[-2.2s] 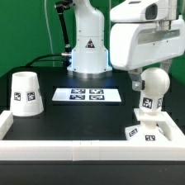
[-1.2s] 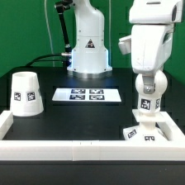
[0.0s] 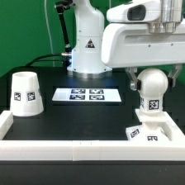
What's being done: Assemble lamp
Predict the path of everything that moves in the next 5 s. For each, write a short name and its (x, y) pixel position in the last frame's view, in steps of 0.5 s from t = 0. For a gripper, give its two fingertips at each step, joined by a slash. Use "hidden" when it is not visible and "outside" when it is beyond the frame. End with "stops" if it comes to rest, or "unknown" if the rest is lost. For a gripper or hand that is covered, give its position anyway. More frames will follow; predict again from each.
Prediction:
gripper: (140, 89)/(166, 86) (136, 87)/(166, 88) (140, 84)/(168, 90) (142, 85)/(165, 92) (144, 84)/(173, 91) (140, 87)/(177, 89) (136, 90)/(171, 88) (141, 93)/(168, 87) (149, 95)/(162, 87) (153, 96)/(154, 87) (150, 95)/(153, 88)

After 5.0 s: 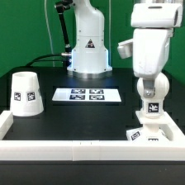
gripper: (150, 95)/(153, 88) (143, 94)/(162, 90) (139, 92)/(165, 90) (136, 90)/(166, 92) (136, 89)/(166, 93) (145, 89)/(167, 95) (150, 89)/(162, 96) (151, 88)/(168, 97) (147, 90)/(178, 94) (144, 92)/(179, 93) (143, 92)/(177, 89)

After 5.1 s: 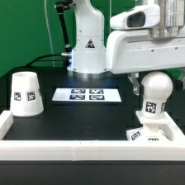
white lamp bulb: (156, 94) (154, 94) (152, 94) (150, 94) (150, 94) (152, 94) (153, 93) (152, 93) (152, 93) (153, 93) (154, 93)
white lamp base: (151, 132) (151, 132) (149, 132) (147, 132) (147, 132) (149, 132) (150, 131) stops
gripper: (143, 93)/(176, 89) (143, 95)/(169, 89) (149, 96)/(159, 89) (153, 98)/(155, 90) (149, 97)/(152, 91) (145, 96)/(159, 92) (141, 94)/(166, 92) (137, 92)/(166, 93) (137, 91)/(167, 96) (139, 90)/(166, 97) (149, 90)/(162, 99)

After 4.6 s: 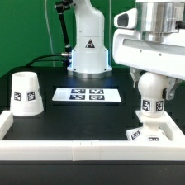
white lamp bulb: (153, 93) (155, 93) (153, 94) (154, 94) (154, 94) (154, 94) (154, 94) (153, 94) (152, 94) (149, 93) (146, 92)
white lamp base: (151, 131) (151, 131) (150, 132) (150, 132) (150, 132) (150, 132) (150, 132) (149, 132) (148, 132) (145, 131) (142, 131)
gripper: (140, 90)/(166, 97) (150, 90)/(161, 99) (150, 89)/(169, 98) (144, 90)/(177, 94) (139, 91)/(175, 93) (139, 90)/(174, 88) (142, 92)/(166, 87) (148, 96)/(158, 90) (147, 96)/(158, 90) (143, 93)/(165, 91) (136, 91)/(164, 91)

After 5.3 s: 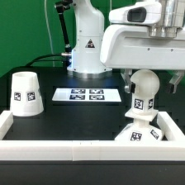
gripper: (134, 92)/(166, 92) (134, 85)/(166, 86) (100, 61)/(130, 61) (66, 81)/(95, 81) (66, 81)/(95, 80) (41, 72)/(70, 72) (29, 68)/(58, 68) (25, 68)/(53, 68) (24, 71)/(51, 71) (23, 79)/(51, 79) (30, 80)/(46, 80)

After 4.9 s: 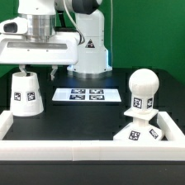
white lamp shade: (26, 95) (26, 93) (30, 88) (59, 69) (68, 63) (90, 56) (117, 47) (140, 43) (148, 58) (147, 64) (144, 79)
gripper: (27, 80)/(49, 80) (37, 80)/(39, 80) (39, 80)/(41, 80) (74, 54)/(76, 54) (82, 49)/(84, 49) (101, 41)/(103, 40) (138, 17)/(140, 17) (161, 28)/(164, 28) (166, 39)/(169, 39) (163, 51)/(165, 51) (161, 65)/(163, 65)

